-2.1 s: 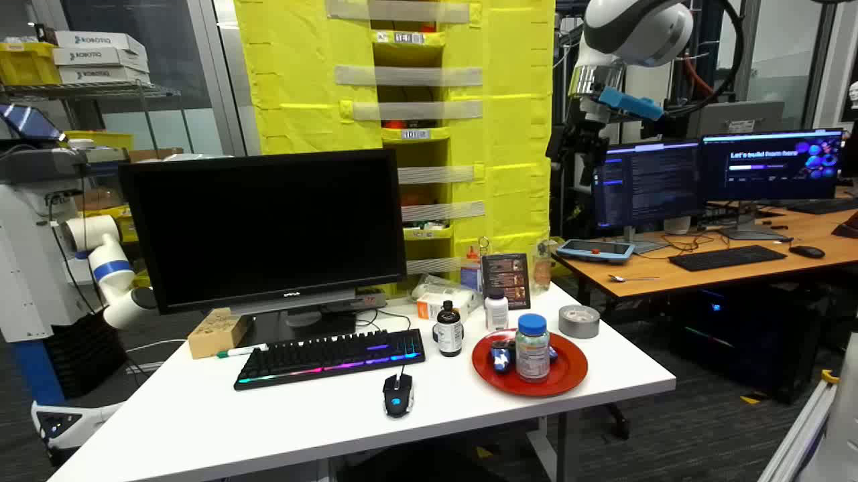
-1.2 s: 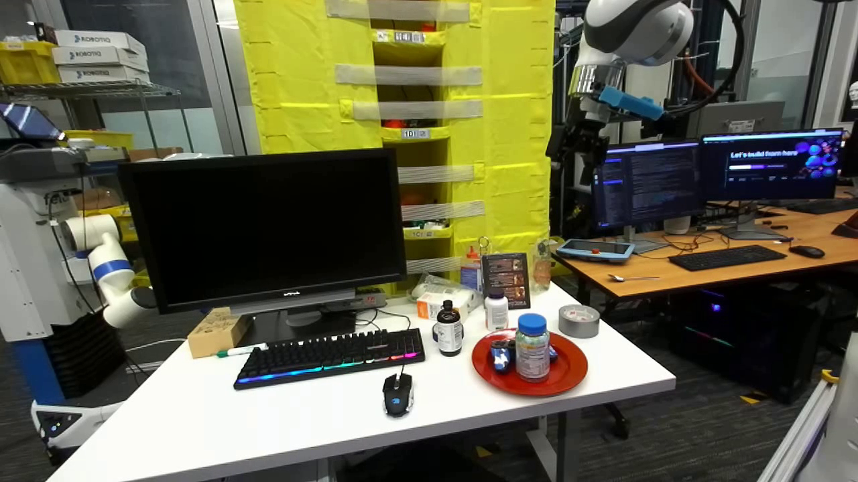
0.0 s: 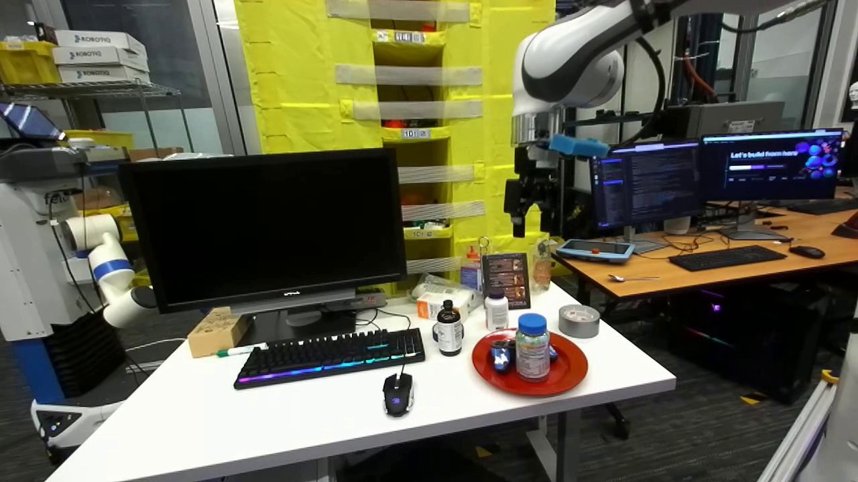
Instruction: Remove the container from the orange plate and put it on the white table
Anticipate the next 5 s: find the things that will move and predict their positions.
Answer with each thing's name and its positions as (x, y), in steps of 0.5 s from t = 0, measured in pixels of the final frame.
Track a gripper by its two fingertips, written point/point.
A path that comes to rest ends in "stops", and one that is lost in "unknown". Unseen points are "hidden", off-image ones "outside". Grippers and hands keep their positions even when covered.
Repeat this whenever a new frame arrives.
gripper: (545, 232)/(520, 237) (551, 285)/(528, 298) (564, 306)/(541, 321) (550, 309)/(528, 324) (546, 324)/(525, 340) (559, 315)/(536, 329) (558, 297)/(536, 311) (561, 308)/(540, 324) (564, 321)/(544, 337) (562, 333)/(545, 349) (556, 341)/(550, 348)

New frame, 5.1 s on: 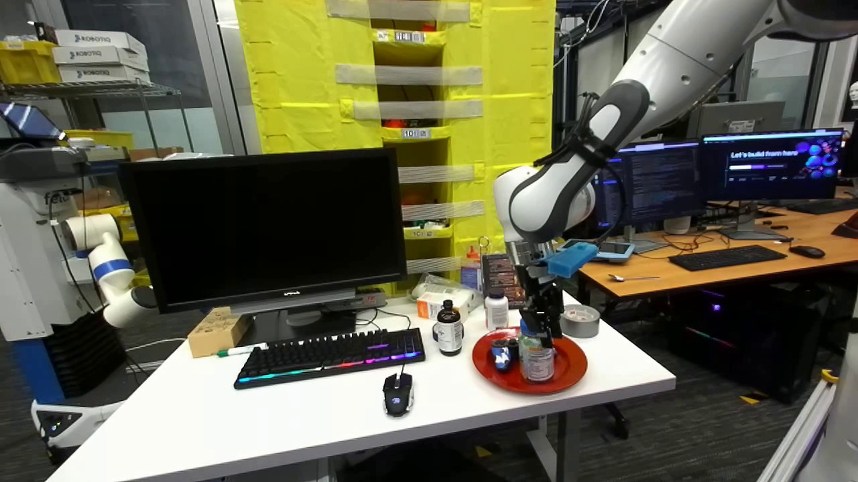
clear jar with blue lid: (538, 349) (538, 349) (538, 349) (537, 349) (535, 349) (535, 349) (536, 349) (536, 348) (530, 318) (512, 302) (487, 328)
gripper: (557, 339)/(548, 348) (560, 330)/(543, 347) (560, 324)/(541, 342) (540, 314)/(522, 333) (535, 315)/(518, 333) (543, 316)/(525, 334) (546, 322)/(531, 338) (545, 327)/(533, 340) (541, 298)/(533, 313) (518, 260)/(511, 275) (490, 292)/(484, 309)

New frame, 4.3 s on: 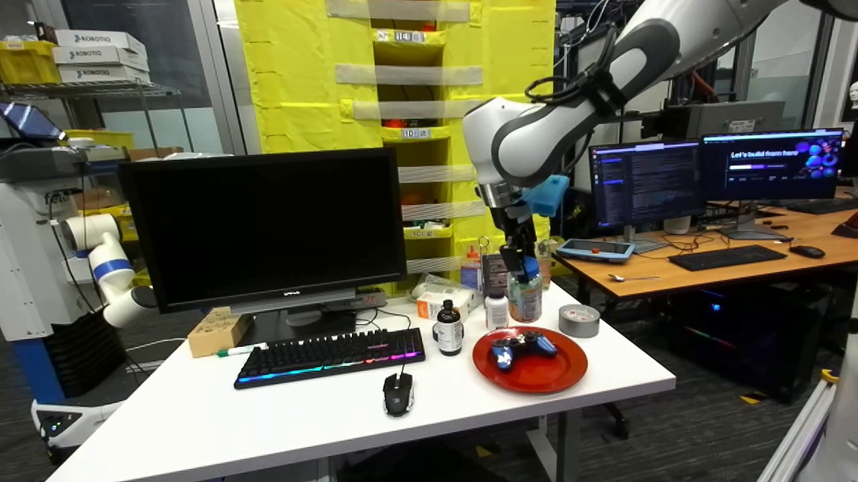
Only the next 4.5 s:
clear jar with blue lid: (524, 289) (499, 316) (474, 342) (464, 357) (461, 353) (461, 345) (461, 357) (459, 364) stops
gripper: (532, 267)/(525, 283) (502, 273)/(496, 289) (479, 311)/(474, 329) (466, 332)/(460, 350) (467, 325)/(460, 342) (468, 317)/(460, 332) (468, 330)/(459, 345) (467, 337)/(456, 353) (466, 317)/(449, 337) (477, 295)/(454, 308)

